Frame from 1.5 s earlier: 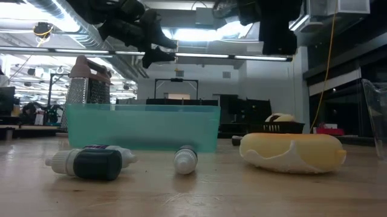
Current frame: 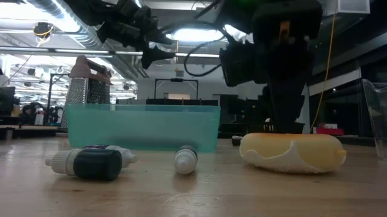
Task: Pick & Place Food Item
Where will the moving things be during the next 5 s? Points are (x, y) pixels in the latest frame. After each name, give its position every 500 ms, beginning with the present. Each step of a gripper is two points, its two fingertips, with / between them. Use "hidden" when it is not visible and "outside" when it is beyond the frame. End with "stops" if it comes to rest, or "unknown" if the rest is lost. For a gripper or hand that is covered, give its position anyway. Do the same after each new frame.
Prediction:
toy hot dog: (293, 153) (271, 120) (249, 88) (241, 68) (251, 76) (261, 98) (268, 111) (268, 112) (267, 114) stops
robot's right gripper: (285, 129)/(283, 142) (294, 149)/(294, 156) (272, 126)/(272, 126) (250, 51)/(250, 51) (258, 69)/(258, 69) (268, 90)/(268, 90) (273, 103)/(273, 103) (272, 103)/(272, 103) (271, 109)/(272, 109) (262, 105)/(273, 104) (253, 89)/(264, 89)

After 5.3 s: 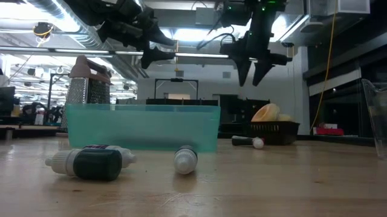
robot's right gripper: (242, 86)/(254, 88) (249, 89)/(261, 92) (265, 108)/(275, 109) (273, 120)/(278, 119) (254, 106)/(262, 107) (254, 81)/(262, 81) (255, 86)/(264, 87) (240, 95)/(250, 98) (230, 86)/(237, 91) (238, 92)/(244, 97) (236, 106)/(241, 110)

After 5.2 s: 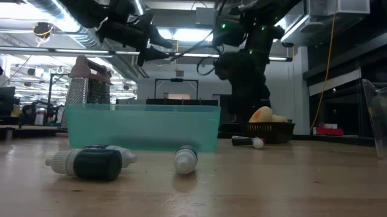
robot's right gripper: (234, 116)/(240, 120) (234, 125)/(239, 129) (236, 135)/(241, 137) (240, 142)/(244, 144) (239, 140)/(239, 140) (225, 101)/(225, 101) (255, 48)/(255, 48) outside outside (348, 25)/(377, 44) (248, 72)/(265, 81)

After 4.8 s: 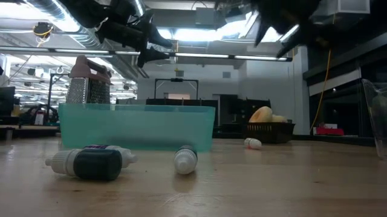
white and red dropper bottle: (253, 143) (253, 143) (253, 143) (253, 143) (253, 143) (235, 142) hidden hidden hidden hidden hidden
robot's right gripper: (256, 48)/(274, 62) (251, 96)/(266, 103) (242, 121)/(257, 126) (242, 138)/(256, 142) (246, 152)/(257, 155) (229, 146)/(233, 147) (215, 88)/(218, 90) (237, 3)/(239, 7) outside outside outside

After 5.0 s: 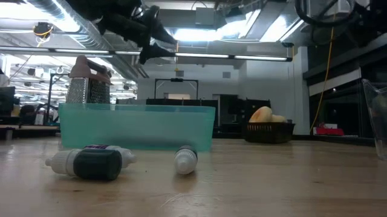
clear plastic bin: (379, 119) (370, 122) stops
white-capped dropper bottle: hidden hidden hidden hidden hidden hidden hidden hidden (137, 76) (228, 17) (285, 25)
robot's left gripper: (174, 55)/(178, 44) (161, 20)/(171, 10) (128, 28)/(146, 17) (37, 41)/(80, 37) outside/(13, 74) outside/(3, 128) outside outside (161, 70)/(167, 64) (224, 26)/(226, 20) (286, 33)/(288, 27)
robot's right gripper: outside (368, 74)/(371, 82) (337, 7)/(335, 24) (326, 6)/(322, 19) (321, 12)/(319, 24) (317, 14)/(316, 26) (312, 16)/(312, 27) (307, 17)/(308, 28) (305, 17)/(306, 28) (297, 14)/(299, 25) (295, 18)/(297, 27)

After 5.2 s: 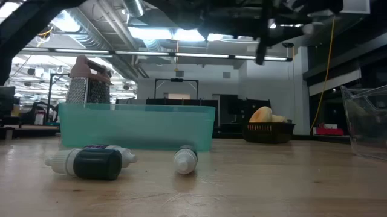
white-capped dropper bottle: (307, 28) (343, 41) (378, 40) hidden hidden hidden (385, 147) stops
robot's left gripper: (312, 29)/(314, 23) (350, 38)/(352, 31) (386, 36)/outside (386, 50)/outside (347, 5)/outside (243, 7)/outside outside (139, 43)/(133, 20) (126, 99)/(107, 87) (136, 131)/(115, 124) (123, 145)/(94, 140)
robot's right gripper: (292, 8)/(296, 16) outside outside outside outside outside outside outside stops

